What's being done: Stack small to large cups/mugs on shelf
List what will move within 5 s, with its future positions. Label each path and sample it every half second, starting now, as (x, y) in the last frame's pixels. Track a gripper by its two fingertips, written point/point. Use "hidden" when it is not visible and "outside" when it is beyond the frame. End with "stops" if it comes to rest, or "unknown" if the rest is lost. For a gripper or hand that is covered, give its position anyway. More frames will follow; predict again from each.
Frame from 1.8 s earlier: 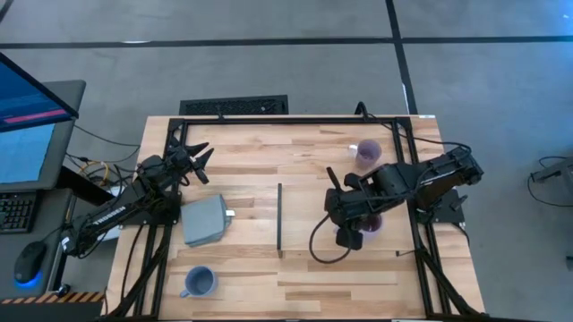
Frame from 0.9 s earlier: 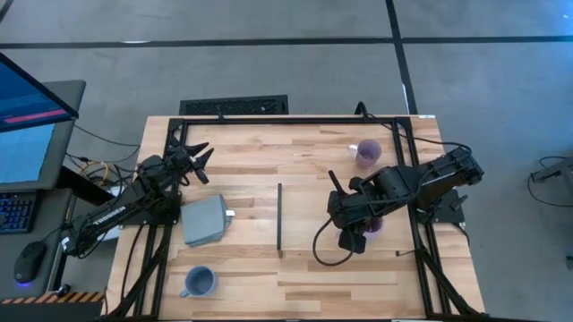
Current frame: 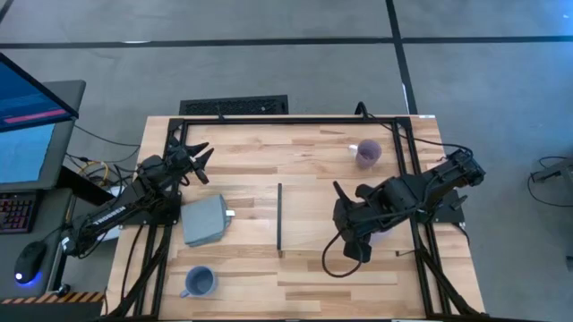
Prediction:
robot's right gripper: (349, 235)/(351, 226) (348, 233)/(351, 225) (355, 241)/(358, 232) (360, 244)/(363, 235) (362, 247)/(366, 239) (364, 250)/(369, 242) (365, 251)/(369, 242) (363, 248)/(365, 238) (355, 223)/(358, 213) (370, 222)/(373, 214) (396, 203)/(398, 196)

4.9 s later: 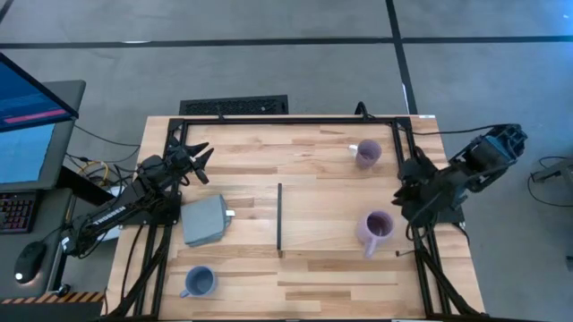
robot's right gripper: (393, 204)/(395, 196) (394, 202)/(394, 194) (384, 207)/(385, 198) (385, 214)/(385, 203) (386, 219)/(386, 203) (384, 220)/(386, 204) (383, 216)/(383, 199) (380, 207)/(377, 189) stops

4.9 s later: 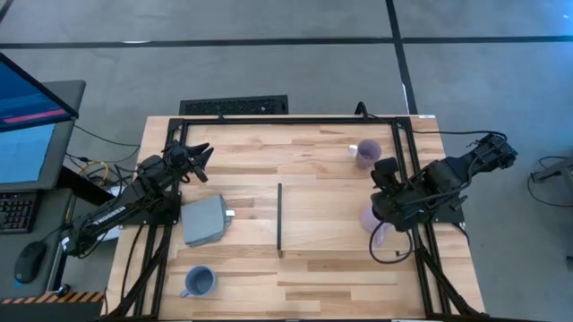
robot's right gripper: (380, 203)/(374, 187) (381, 208)/(377, 191) (383, 211)/(378, 194) (387, 218)/(380, 202) (386, 214)/(378, 199) (384, 210)/(376, 195) (384, 210)/(376, 194) (383, 206)/(377, 189) (376, 166)/(383, 149) (374, 142)/(385, 128) (376, 126)/(389, 114)

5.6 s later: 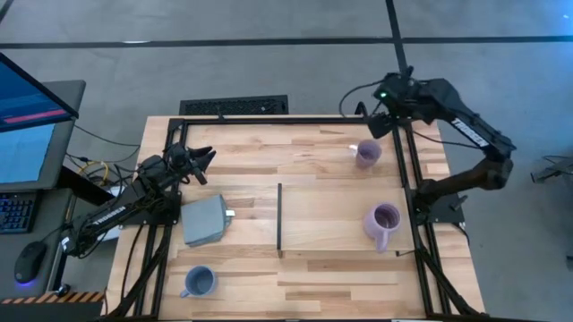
robot's right gripper: (383, 122)/(397, 115) (375, 135)/(385, 124) (368, 136)/(381, 128) (362, 131)/(374, 122) (362, 129)/(373, 121) (344, 146)/(355, 139) stops

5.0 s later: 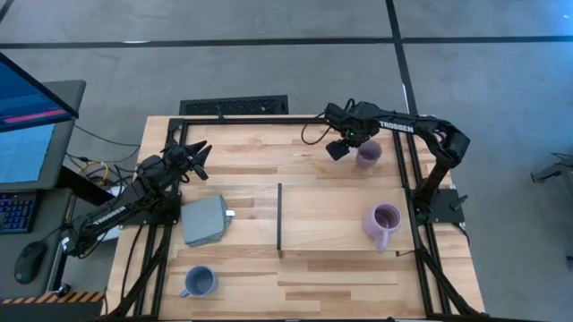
robot's right gripper: (344, 150)/(354, 143) (341, 156)/(351, 149) (343, 169)/(352, 160) (347, 177)/(356, 167) (339, 169)/(348, 160) (356, 146)/(366, 136) (364, 145)/(376, 138) (366, 153)/(377, 145) (368, 151)/(374, 146) (371, 148)/(371, 147) (371, 148)/(371, 147)

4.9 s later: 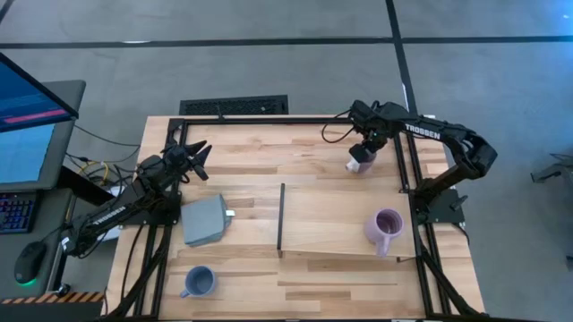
small purple mug with white handle: (362, 159) (360, 149) (355, 144) (344, 165) (344, 195) (348, 211) (352, 217) stops
robot's right gripper: (371, 147)/(371, 147) (369, 141)/(369, 141) (365, 128)/(365, 128) (351, 149)/(351, 149) (350, 181)/(350, 181) (353, 195)/(353, 195) (356, 199)/(356, 199) stops

